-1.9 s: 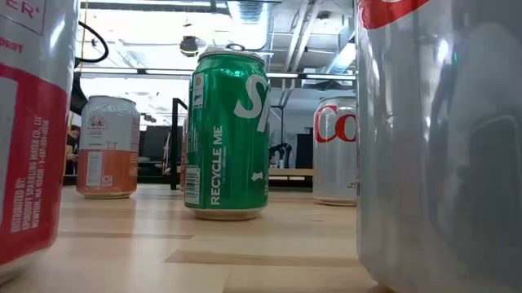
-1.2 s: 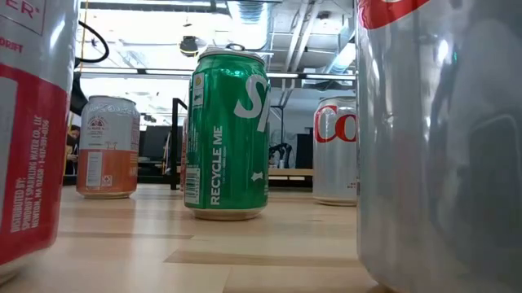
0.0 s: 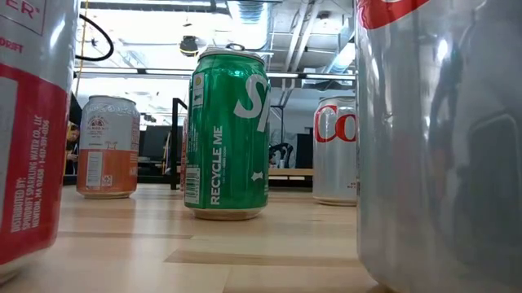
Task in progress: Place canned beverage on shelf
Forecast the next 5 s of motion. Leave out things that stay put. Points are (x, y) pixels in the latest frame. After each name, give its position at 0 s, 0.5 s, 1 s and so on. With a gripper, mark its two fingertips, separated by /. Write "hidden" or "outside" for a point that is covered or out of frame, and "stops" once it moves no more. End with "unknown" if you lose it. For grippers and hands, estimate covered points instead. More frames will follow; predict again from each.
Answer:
robot's left gripper: (77, 144)/(90, 124) (87, 132)/(103, 117) (87, 102)/(110, 84) (77, 89)/(102, 73) (98, 59)/(117, 45) (125, 16)/outside (125, 11)/outside outside outside outside outside
robot's right gripper: outside/(463, 53) outside/(463, 53) outside/(463, 53) outside/(463, 54) outside/(467, 63) outside outside outside/(425, 13) outside/(426, 9) (426, 4)/(422, 34) (425, 33)/(450, 39)

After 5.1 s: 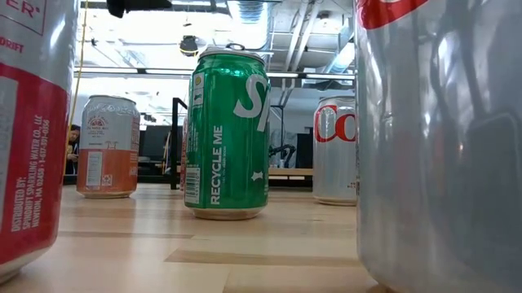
robot's left gripper: (172, 2)/outside (174, 8)/outside (170, 12)/outside (184, 22)/outside (181, 29)/outside (186, 33)/(205, 4) (198, 34)/outside outside (167, 5)/outside (145, 32)/outside (143, 47)/(120, 20)
robot's right gripper: (425, 28)/(449, 34) (418, 33)/(426, 31) (423, 25)/(423, 25) (404, 73)/(404, 73) (390, 111)/(390, 111) (374, 115)/(374, 115) (356, 76)/(356, 76) (361, 18)/(366, 28) (373, 16)/(378, 33) (342, 34)/(349, 47) (332, 71)/(338, 79)

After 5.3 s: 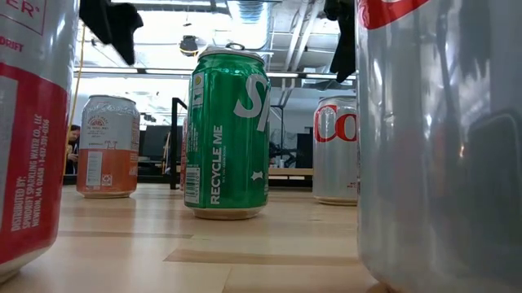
robot's left gripper: (133, 65)/(111, 48) (135, 84)/(106, 67) (138, 91)/(105, 74) (137, 99)/(107, 84) (136, 103)/(106, 91) (136, 109)/(108, 97) (136, 115)/(106, 100) (132, 118)/(104, 104) (129, 119)/(100, 106) (123, 118)/(102, 107) (121, 122)/(125, 110)
robot's right gripper: (331, 71)/(337, 79) (328, 69)/(334, 77) (327, 69)/(334, 77) (323, 65)/(330, 75) (320, 63)/(327, 73) stops

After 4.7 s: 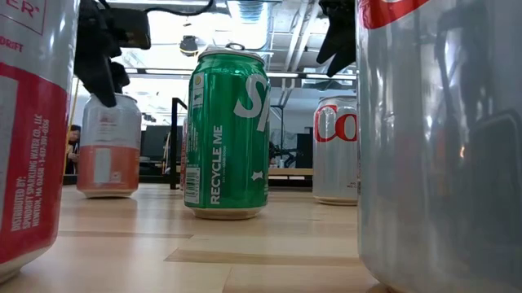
white and orange beverage can: (110, 146) (118, 145) (98, 145) (114, 125) (140, 92) (175, 51) (194, 41) (204, 49) (213, 58) (220, 65) hidden
robot's left gripper: (124, 119)/(115, 107) (114, 125)/(125, 113) (102, 120)/(122, 110) (108, 100)/(134, 90) (131, 73)/(155, 59) (160, 38)/(180, 18) (177, 28)/(196, 6) (197, 43)/(214, 25) (205, 64)/(223, 52) (212, 75)/(232, 69) (207, 86)/(228, 82)
robot's right gripper: (318, 62)/(327, 73) (316, 60)/(325, 72) (308, 54)/(318, 66) (294, 40)/(303, 52) (287, 31)/(296, 44) (287, 31)/(296, 45) (288, 33)/(297, 46) stops

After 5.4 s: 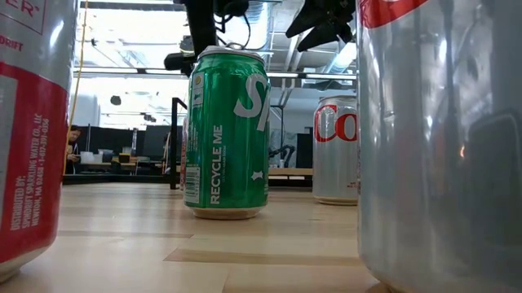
robot's left gripper: (205, 92)/(226, 89) (206, 101)/(227, 98) (204, 100)/(225, 97) (208, 113)/(229, 110) (206, 113)/(228, 111) (205, 114)/(226, 112) (206, 122)/(228, 121) (206, 122)/(231, 122) (209, 122)/(234, 121) stops

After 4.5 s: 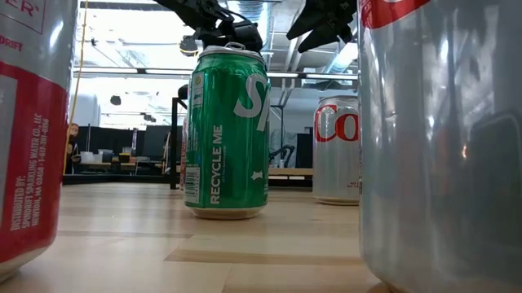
robot's left gripper: (212, 122)/(236, 122) (212, 123)/(235, 123) (210, 121)/(235, 123) (214, 120)/(239, 120) (228, 97)/(251, 93) (222, 35)/(244, 22) outside outside outside stops
robot's right gripper: (289, 37)/(299, 48) (289, 37)/(299, 48) (289, 36)/(298, 48) (289, 36)/(298, 48) (289, 36)/(298, 48) (255, 79)/(268, 85) (244, 95)/(250, 97) (242, 107)/(243, 107) (244, 106)/(244, 106) (236, 95)/(239, 97) (228, 78)/(245, 88)

